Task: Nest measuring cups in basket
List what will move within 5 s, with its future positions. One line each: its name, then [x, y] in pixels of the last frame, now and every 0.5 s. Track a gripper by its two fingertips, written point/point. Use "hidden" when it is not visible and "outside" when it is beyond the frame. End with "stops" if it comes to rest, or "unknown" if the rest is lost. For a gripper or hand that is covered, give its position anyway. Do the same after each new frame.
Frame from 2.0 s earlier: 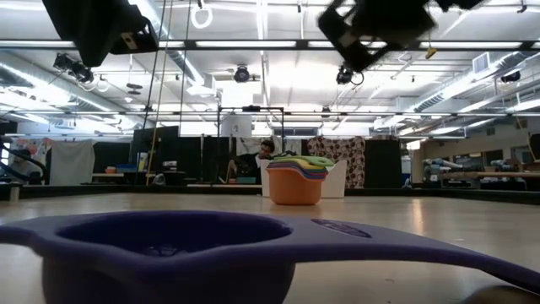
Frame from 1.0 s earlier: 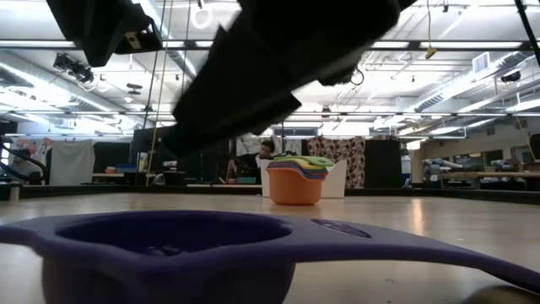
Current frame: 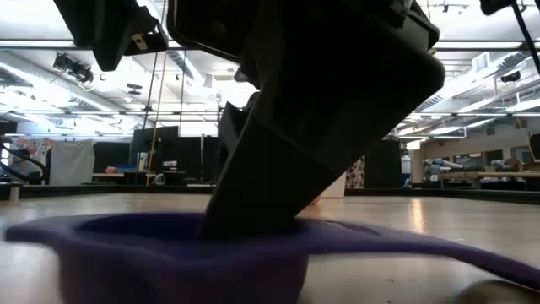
purple measuring cup: [234, 259] [254, 185] [275, 110] [292, 55] [295, 79] [299, 103] [301, 126] [294, 143] [291, 154] [289, 158] [288, 159]
stack of colorful measuring cups: [297, 179] [297, 179] [297, 179] [297, 179] [297, 179] [297, 179] [296, 179] [289, 177] [284, 177] stops
robot's left gripper: [107, 71]/[88, 51] [110, 71]/[92, 51] [107, 72]/[89, 53] [141, 57]/[132, 45] [174, 60]/[171, 53] [187, 73]/[182, 71] [195, 77]/[190, 75] stops
robot's right gripper: [244, 243]/[224, 262] [207, 282]/[205, 284] [242, 126]/[242, 129] [280, 81]/[282, 82] [294, 116]/[296, 117] [300, 127]/[303, 128] [302, 147]/[304, 148] [298, 163]/[301, 164] [281, 154]/[295, 160] [274, 132]/[281, 135] [305, 124]/[307, 125]

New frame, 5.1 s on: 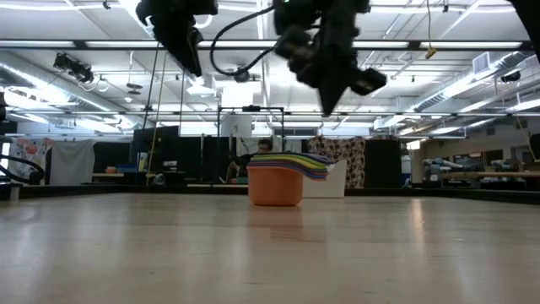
robot's left gripper: [199, 76]/[196, 74] [219, 66]/[224, 56] [221, 64]/[227, 55] [247, 76]/[247, 75] [276, 89]/[276, 89] [252, 90]/[252, 90] [199, 97]/[199, 97] [188, 91]/[189, 91] [186, 91]/[186, 91] [187, 95]/[187, 94] [227, 138]/[227, 138]
robot's right gripper: [323, 115]/[324, 116] [393, 89]/[393, 91] [413, 64]/[412, 64] outside [423, 0]/[423, 1] [410, 34]/[409, 35] [387, 60]/[386, 63] [367, 94]/[364, 107] [354, 135]/[350, 158] [351, 140]/[348, 162] [373, 112]/[364, 141]

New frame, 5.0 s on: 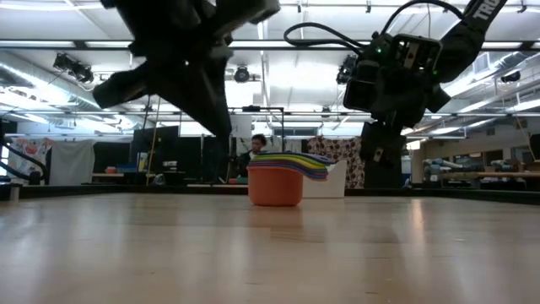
stack of colorful measuring cups: [282, 178] [282, 178] [282, 178] [282, 178] [282, 178] [282, 178] [282, 178] [288, 177] [297, 175] [307, 173] [310, 170]
robot's left gripper: [227, 138]/[227, 138] [270, 145]/[270, 144] [269, 151]/[269, 151] [290, 139]/[290, 139] [287, 143]/[287, 143] [286, 144]/[287, 143] [277, 169]/[277, 168] [303, 169]/[303, 169] [364, 170]/[364, 170] [361, 180]/[361, 180] [356, 180]/[356, 180]
robot's right gripper: [373, 112]/[364, 141] [365, 108]/[358, 137] [364, 104]/[357, 133] [355, 114]/[350, 141] [347, 155]/[348, 181] [326, 154]/[329, 182] [326, 142]/[325, 174] [322, 141]/[321, 172] [321, 133]/[318, 165] [321, 135]/[318, 165] [324, 143]/[321, 161]

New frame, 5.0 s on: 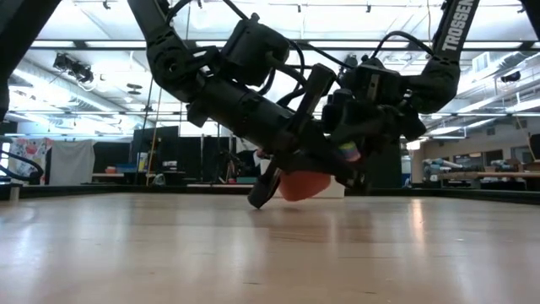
purple measuring cup: hidden hidden hidden [278, 111] [272, 106] [275, 111] [278, 120] [280, 126] [283, 133] [297, 143] [305, 147]
stack of colorful measuring cups: [310, 170] [297, 163] [286, 147] [275, 130] [272, 121] [277, 126] [283, 137] [284, 144] [290, 151] [301, 160] [306, 164]
robot's left gripper: [356, 180]/[356, 180] [357, 183]/[357, 183] [287, 185]/[287, 184] [261, 112]/[261, 112] [218, 51]/[218, 50] [206, 52]/[207, 52] [203, 56]/[203, 55] [194, 62]/[195, 62] stops
robot's right gripper: [324, 143]/[321, 161] [321, 153]/[319, 166] [322, 143]/[320, 156] [294, 111]/[292, 124] [281, 98]/[281, 109] [279, 97]/[281, 108] [277, 109]/[279, 118] [271, 116]/[275, 124] [274, 128]/[278, 136] [283, 141]/[287, 150] [290, 150]/[295, 159]

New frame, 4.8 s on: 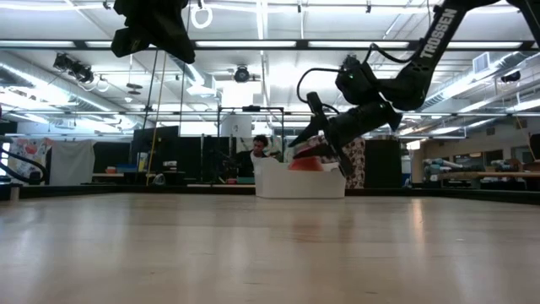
robot's left gripper: [193, 62]/[193, 61] [193, 62]/[193, 61] [191, 62]/[192, 61] [191, 63]/[192, 62] [208, 81]/[208, 80] [263, 79]/[264, 78] [294, 90]/[294, 90] [288, 112]/[288, 112] [302, 140]/[302, 140] [301, 152]/[301, 152] [300, 154]/[301, 153]

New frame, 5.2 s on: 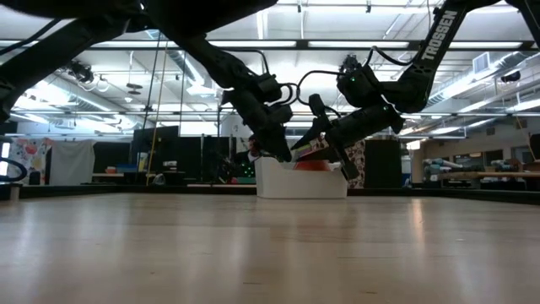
purple measuring cup: [308, 150] [308, 150] [309, 150] [310, 150] [310, 150] [311, 149] [311, 150] [307, 148] [291, 139] [286, 144] [281, 147]
stack of colorful measuring cups: [312, 166] [312, 166] [313, 166] [314, 166] [315, 166] [316, 166] [318, 167] [314, 164] [301, 157] [296, 162] [291, 165]
robot's left gripper: [292, 159]/[293, 158] [301, 153]/[301, 153] [307, 152]/[307, 152] [309, 155]/[309, 154] [308, 156]/[308, 155] [307, 158]/[307, 158] [308, 156]/[308, 156] [301, 158]/[301, 158] [293, 162]/[293, 162] stops
robot's right gripper: [290, 149]/[295, 159] [290, 149]/[295, 159] [290, 149]/[295, 159] [291, 149]/[295, 160] [291, 148]/[296, 161] [289, 142]/[294, 156] [293, 154]/[297, 162] [289, 146]/[292, 154] [278, 134]/[281, 143] [274, 145]/[277, 154] [268, 149]/[268, 158]

